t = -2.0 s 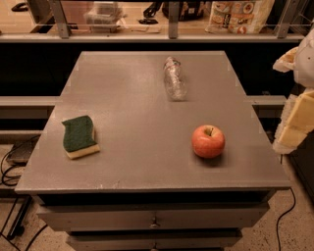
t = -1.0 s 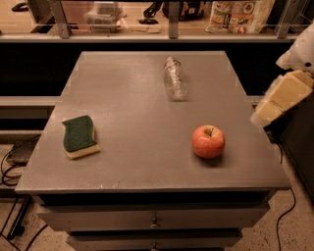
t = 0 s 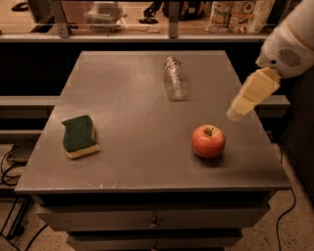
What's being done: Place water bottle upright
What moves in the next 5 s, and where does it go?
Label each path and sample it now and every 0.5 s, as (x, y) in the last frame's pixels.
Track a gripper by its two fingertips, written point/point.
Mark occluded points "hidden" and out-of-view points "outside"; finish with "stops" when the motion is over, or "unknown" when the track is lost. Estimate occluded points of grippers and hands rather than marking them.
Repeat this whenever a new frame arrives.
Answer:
white robot gripper with yellow fingers: (232, 116)/(258, 63) (212, 107)/(235, 57) (193, 99)/(212, 51) (186, 88)/(208, 44) (180, 76)/(202, 38) (179, 71)/(204, 34) (175, 71)/(203, 39) (162, 68)/(197, 49) (153, 66)/(193, 57) (152, 67)/(193, 58) (151, 70)/(193, 61)

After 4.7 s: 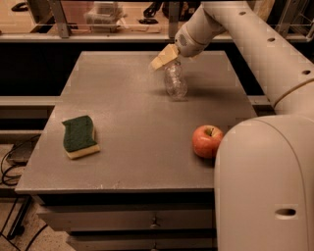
clear plastic water bottle: (175, 78) (175, 78) (178, 77) (180, 75) (180, 70) (180, 63) (184, 59) (187, 57) (186, 56) (187, 56) (191, 55)
white robot gripper with yellow fingers: (151, 68)/(193, 59) (151, 71)/(193, 62) (156, 73)/(189, 65) (160, 73)/(182, 64) (160, 67)/(176, 58) (161, 59)/(174, 49) (164, 55)/(177, 44) (167, 53)/(179, 41) (166, 53)/(178, 40) (166, 53)/(178, 39) (170, 56)/(182, 36)

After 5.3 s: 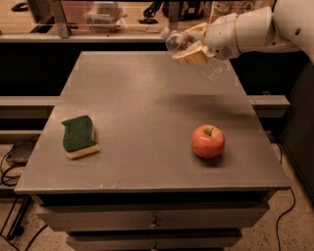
clear plastic water bottle: (195, 54) (194, 56) (199, 57) (206, 58) (212, 59) (215, 63) (216, 67) (219, 70) (221, 73) (223, 74) (224, 75)
white robot gripper with yellow fingers: (174, 58)/(185, 35) (174, 59)/(186, 35) (179, 58)/(193, 36) (186, 58)/(203, 36) (194, 57)/(212, 37) (197, 61)/(217, 41) (200, 64)/(220, 46) (203, 66)/(223, 49) (206, 67)/(226, 52) (208, 68)/(227, 53) (210, 69)/(229, 55)

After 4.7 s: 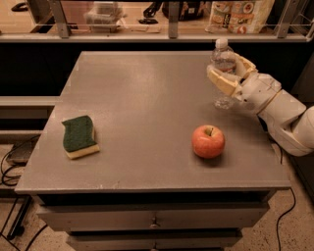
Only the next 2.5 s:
clear plastic water bottle: (223, 75) (225, 76) (226, 77) (227, 77) (228, 77) (230, 78)
white robot gripper with yellow fingers: (209, 69)/(228, 54) (210, 70)/(229, 56) (212, 71)/(230, 58) (213, 72)/(231, 59) (212, 72)/(232, 58) (211, 85)/(261, 52)

